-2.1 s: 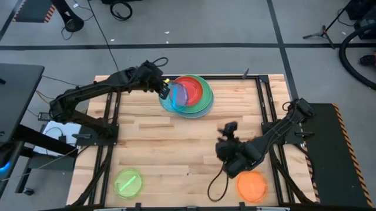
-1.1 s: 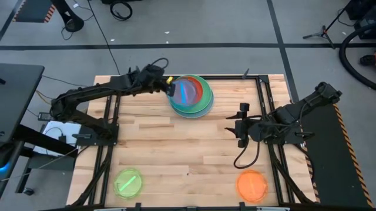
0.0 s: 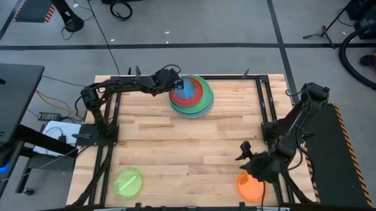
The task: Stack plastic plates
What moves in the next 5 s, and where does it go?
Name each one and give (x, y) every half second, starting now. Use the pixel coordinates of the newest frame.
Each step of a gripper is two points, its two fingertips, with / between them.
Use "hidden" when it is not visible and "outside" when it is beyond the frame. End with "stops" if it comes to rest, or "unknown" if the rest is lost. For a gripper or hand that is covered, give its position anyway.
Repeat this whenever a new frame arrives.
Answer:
translucent orange plate: (252, 186) (252, 186) (252, 186) (252, 186) (252, 182) (252, 178) (237, 158) (213, 127) (189, 98) (186, 90) (186, 90)
robot's left gripper: (172, 83)/(172, 83) (173, 89)/(176, 89) (174, 87)/(181, 88) (179, 103)/(185, 105) (171, 111)/(178, 113) (170, 108)/(177, 111) (171, 116)/(174, 120) (154, 132)/(155, 135) (152, 144)/(152, 145) (143, 137)/(145, 143) (141, 138)/(142, 145)
robot's right gripper: (240, 167)/(236, 160) (244, 173)/(240, 166) (254, 191)/(251, 183) (252, 203)/(253, 195) (254, 206)/(255, 200) (252, 197)/(253, 191) (250, 180)/(250, 180) (223, 138)/(223, 138) (194, 106)/(194, 106) (191, 101)/(191, 101) (191, 101)/(190, 98)

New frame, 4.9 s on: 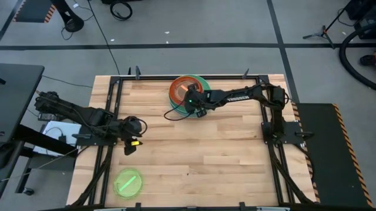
robot's left gripper: (142, 137)/(143, 144) (139, 149)/(139, 156) (143, 166)/(144, 174) (142, 169)/(143, 178) (142, 161)/(145, 172) (144, 162)/(144, 174) (133, 168)/(133, 180) (131, 168)/(132, 177) (131, 165)/(132, 175) (126, 164)/(126, 172) (125, 172)/(126, 178)
robot's right gripper: (192, 99)/(191, 98) (188, 102)/(187, 96) (186, 108)/(184, 101) (185, 142)/(183, 135) (190, 172)/(188, 163) (191, 177)/(189, 168) (192, 174)/(191, 165) (192, 173)/(190, 164) stops

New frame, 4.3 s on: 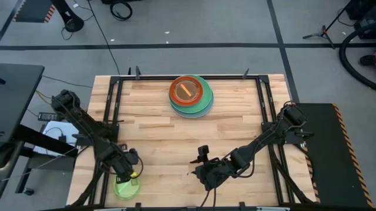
translucent lime green plate: (126, 185) (127, 187) (128, 190) (129, 192) (129, 191) (136, 185) (150, 161) (166, 129) (182, 97) (186, 83) (183, 82)
robot's left gripper: (127, 164)/(128, 173) (125, 167)/(125, 173) (125, 176)/(126, 181) (122, 176)/(123, 182) (123, 177)/(124, 180) (126, 177)/(126, 177) (152, 139)/(152, 139) (170, 94)/(170, 94) (172, 88)/(172, 88) (176, 88)/(176, 88) (175, 90)/(175, 89)
robot's right gripper: (192, 172)/(190, 163) (194, 173)/(192, 164) (192, 168)/(190, 159) (193, 170)/(191, 162) (194, 171)/(192, 162) (201, 163)/(198, 155) (198, 160)/(197, 152) (202, 158)/(201, 150) (204, 177)/(203, 169) (208, 180)/(208, 173) (217, 189)/(217, 182)

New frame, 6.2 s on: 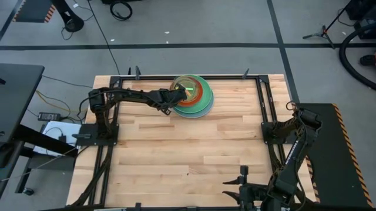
robot's left gripper: (178, 97)/(178, 97) (183, 96)/(184, 94) (179, 102)/(182, 97) (177, 92)/(180, 87) (161, 78)/(165, 73) (156, 66)/(161, 64) (163, 87)/(166, 89) (151, 115)/(150, 117) (146, 127)/(146, 127) (144, 134)/(144, 134) (141, 133)/(141, 133)
robot's right gripper: (223, 192)/(223, 184) (225, 196)/(224, 187) (223, 193)/(221, 185) (220, 193)/(218, 184) (199, 165)/(197, 158) (195, 127)/(195, 120) (211, 116)/(211, 109) (238, 104)/(239, 98) (236, 116)/(236, 116) (232, 122)/(232, 121) (237, 135)/(237, 133)

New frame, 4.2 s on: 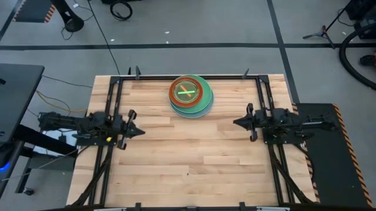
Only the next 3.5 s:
robot's right gripper: (233, 121)/(233, 121) (237, 128)/(236, 127) (233, 121)/(233, 120) stops

